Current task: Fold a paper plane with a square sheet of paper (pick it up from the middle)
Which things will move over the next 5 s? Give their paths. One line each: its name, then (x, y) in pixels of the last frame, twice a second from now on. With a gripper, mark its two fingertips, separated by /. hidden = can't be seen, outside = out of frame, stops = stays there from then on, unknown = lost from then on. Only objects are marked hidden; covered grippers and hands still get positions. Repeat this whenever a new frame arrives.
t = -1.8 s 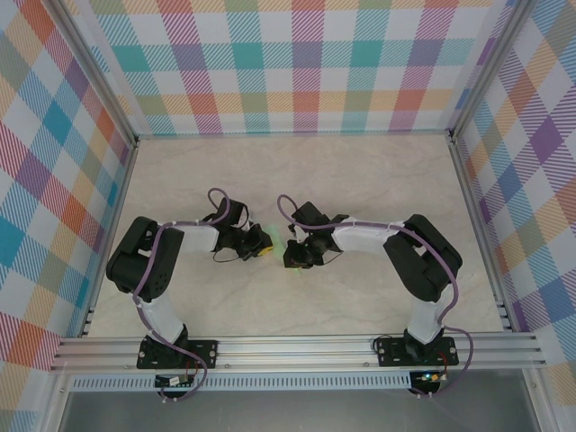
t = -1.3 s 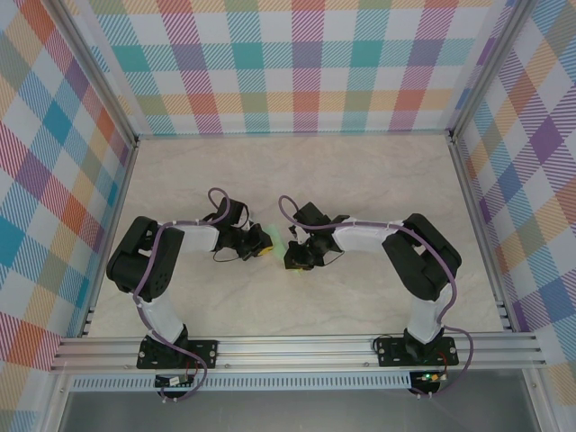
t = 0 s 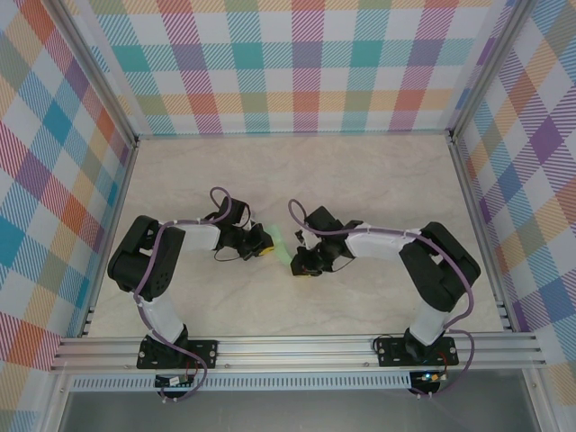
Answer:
robot's right gripper: (293, 274)/(296, 274) (282, 263)/(285, 263) (287, 273)/(290, 273) (297, 277)/(299, 277) (282, 256)/(283, 256) (289, 266)/(290, 266) (292, 266)/(293, 266) (280, 261)/(280, 261) stops

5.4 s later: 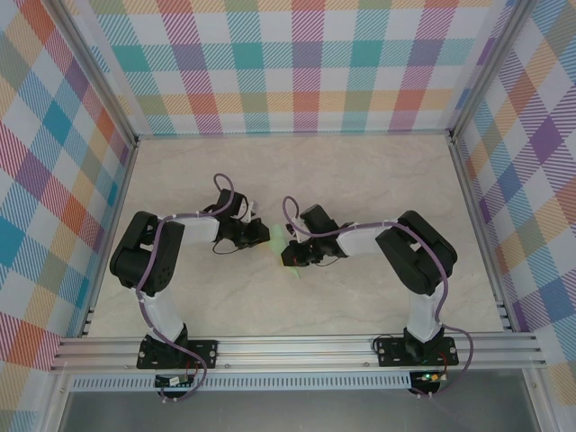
robot's left gripper: (267, 238)/(269, 238) (257, 228)/(259, 227) (257, 222)/(259, 221) (280, 244)/(281, 243) (277, 245)/(278, 245) (268, 236)/(269, 236) (250, 223)/(254, 222) (252, 234)/(265, 230) (275, 242)/(291, 239) (271, 252)/(284, 250) (275, 251)/(277, 250)
robot's right gripper: (284, 266)/(284, 266) (286, 267)/(286, 267) (287, 268)/(287, 268) (287, 268)/(287, 268) (288, 269)/(288, 269) (288, 268)/(288, 268) (286, 261)/(293, 262) (309, 240)/(336, 244) (330, 247)/(359, 255) (332, 248)/(362, 256) (332, 252)/(362, 260)

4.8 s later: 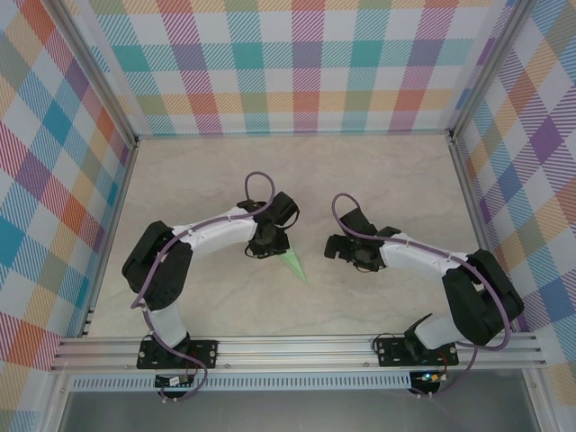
green folded paper: (284, 249) (285, 248) (296, 248) (307, 247) (313, 247) stops
robot's left gripper: (271, 253)/(278, 252) (278, 247)/(278, 247) (305, 223)/(305, 223) (309, 237)/(309, 237) (301, 243)/(301, 243) (301, 244)/(301, 244) stops
robot's right gripper: (332, 251)/(362, 259) (333, 249)/(363, 257) (336, 232)/(364, 243) (329, 243)/(343, 248) (317, 251)/(327, 253) (311, 250)/(320, 251) (311, 251)/(323, 253) (313, 252)/(326, 254) (311, 248)/(326, 250) (308, 256)/(322, 259) (309, 261)/(322, 266)

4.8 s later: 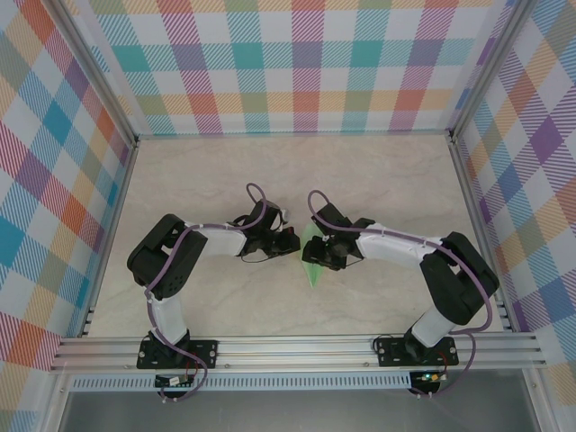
robot's right gripper: (307, 259)/(320, 264) (308, 263)/(319, 267) (310, 265)/(321, 268) (308, 266)/(320, 268) (310, 266)/(320, 268) (307, 264)/(318, 266) (307, 260)/(319, 261) (310, 265)/(321, 266) (305, 265)/(320, 267) (308, 265)/(319, 267) (316, 267)/(320, 268)

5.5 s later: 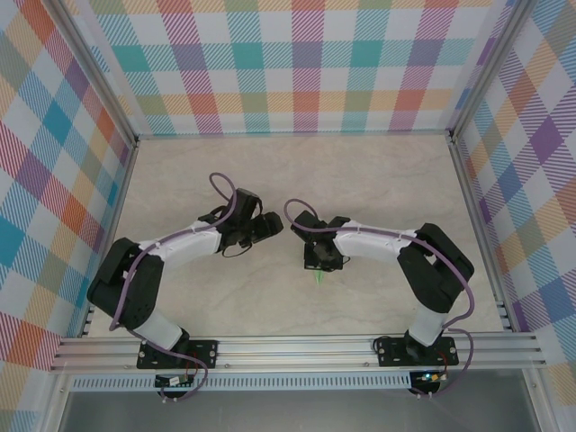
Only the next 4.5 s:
green folded paper: (316, 248) (316, 248) (313, 242) (300, 214) (299, 210) stops
robot's left gripper: (258, 235)/(278, 226) (236, 242)/(261, 230) (231, 244)/(258, 230) (217, 246)/(245, 231) (216, 246)/(244, 232) (203, 232)/(232, 218) (160, 224)/(191, 209) (175, 221)/(206, 214) (180, 215)/(209, 210) (182, 215)/(211, 212)
robot's right gripper: (318, 265)/(319, 265) (317, 266)/(321, 266) (317, 262)/(319, 262) (300, 227)/(302, 227) (297, 228)/(302, 228) (295, 199)/(321, 200) (389, 208)/(423, 218) (391, 216)/(423, 222) (387, 205)/(418, 209) (383, 206)/(414, 208)

